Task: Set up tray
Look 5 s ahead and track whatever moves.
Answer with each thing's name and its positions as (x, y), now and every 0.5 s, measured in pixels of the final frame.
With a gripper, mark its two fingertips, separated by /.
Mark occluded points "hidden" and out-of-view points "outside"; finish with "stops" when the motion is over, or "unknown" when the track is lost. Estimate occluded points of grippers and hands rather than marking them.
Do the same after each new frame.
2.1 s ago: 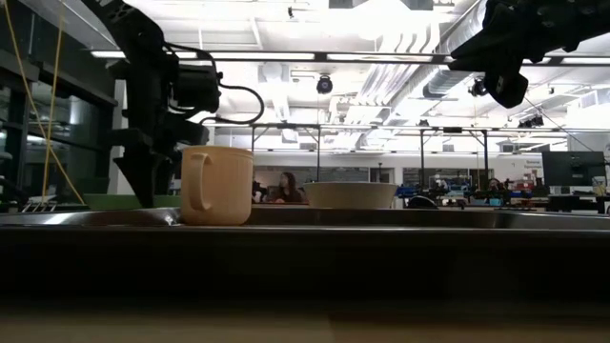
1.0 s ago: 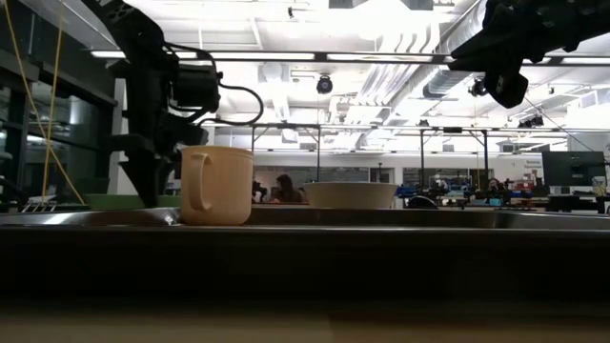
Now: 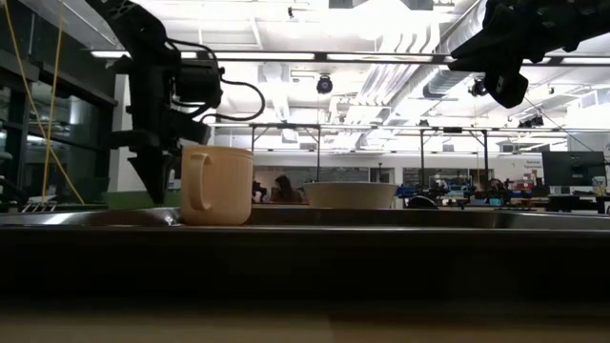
green plate: (162, 203) (165, 183) (169, 162) (174, 121) (178, 99) (182, 95) (191, 83) (213, 66) (245, 46) (268, 33) (277, 34)
robot's left gripper: (160, 205)/(160, 205) (162, 183)/(162, 183) (164, 153)/(164, 153) (165, 97)/(165, 97) (168, 77)/(168, 77) (173, 70)/(173, 70) (173, 53)/(173, 53) (181, 46)/(181, 46) (206, 19)/(206, 19) (234, 2)/(234, 2) outside
robot's right gripper: (450, 57)/(449, 63) (450, 58)/(450, 64) (450, 59)/(450, 65) (450, 59)/(450, 65) (450, 59)/(450, 65) (451, 61)/(450, 66) (454, 71)/(452, 76) (450, 75)/(450, 79) (460, 57)/(458, 62) (466, 55)/(464, 60) (468, 56)/(466, 61)

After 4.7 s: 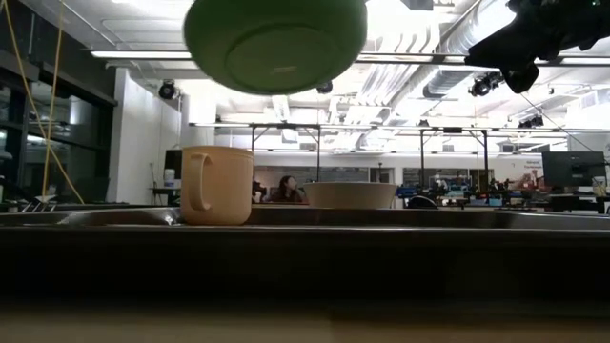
green plate: (275, 30) (278, 37) (299, 30) (335, 28) (360, 28) (369, 34) (377, 40) (400, 46) (411, 64) (414, 95) (403, 127)
robot's left gripper: outside outside outside outside outside outside outside outside (333, 16)/(333, 16) (341, 57)/(341, 57) (324, 90)/(324, 90)
robot's right gripper: (467, 54)/(466, 59) (468, 57)/(466, 61) (465, 74)/(463, 78) (465, 94)/(463, 98) (470, 83)/(468, 88) (467, 86)/(465, 91) (467, 86)/(465, 91) (467, 83)/(465, 89) stops

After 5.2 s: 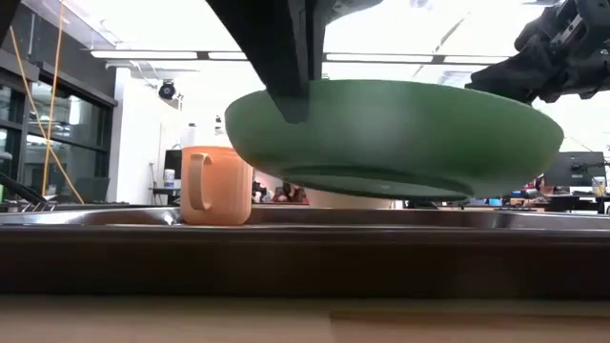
green plate: (395, 139) (398, 140) (395, 143) (390, 160) (380, 178) (366, 185) (354, 197) (350, 202) stops
robot's left gripper: (305, 115)/(305, 115) (316, 115)/(316, 115) (308, 115)/(308, 115) (288, 150)/(288, 150) (272, 156)/(272, 156) (258, 166)/(256, 166) (251, 167)/(236, 168) (252, 167)/(239, 168) (263, 150)/(250, 150) (290, 37)/(281, 34) outside

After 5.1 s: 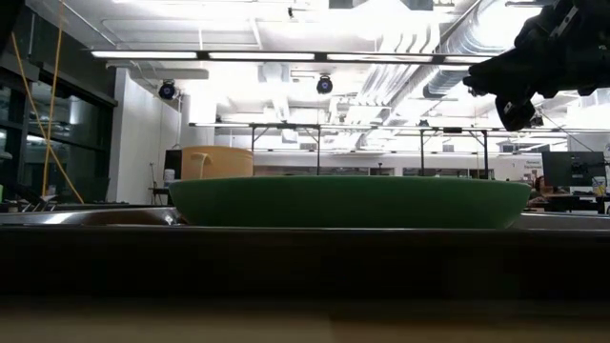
robot's left gripper: outside (325, 25)/(323, 23) (332, 50)/(330, 50) (345, 76)/(344, 76) (331, 94)/(330, 94) (305, 108)/(305, 108) (310, 116)/(311, 116) (311, 127)/(313, 126) (312, 127)/(314, 126) (315, 126)/(316, 125) (313, 127)/(318, 124)

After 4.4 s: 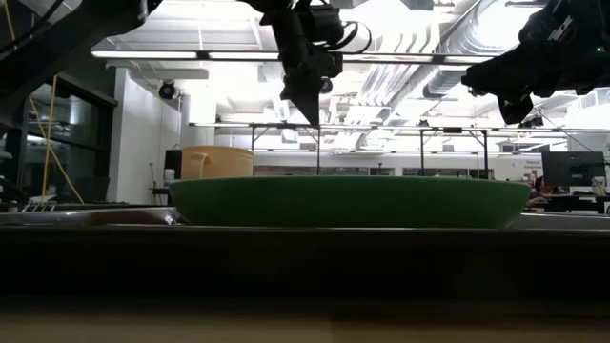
robot's left gripper: (315, 126)/(316, 125) (313, 127)/(318, 124) (310, 149)/(317, 145) (306, 170)/(315, 167) (302, 175)/(311, 173) (303, 185)/(312, 183) (306, 190)/(315, 189) (304, 202)/(314, 201) stops

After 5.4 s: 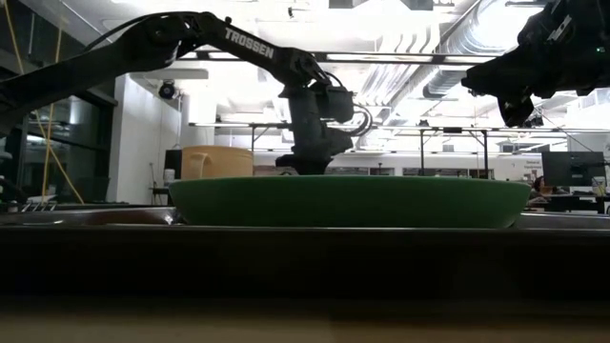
white bowl: hidden hidden hidden hidden (337, 164) (336, 149) (331, 135) (329, 100) (331, 68) (333, 50) (334, 35)
robot's left gripper: (317, 200)/(317, 200) (319, 201)/(320, 201) (320, 198)/(320, 198) (312, 184)/(312, 184) (313, 172)/(313, 171) (312, 170)/(312, 169) (309, 159)/(310, 159) (305, 123)/(305, 123) (309, 99)/(309, 98) (311, 93)/(312, 93) (317, 76)/(317, 75)

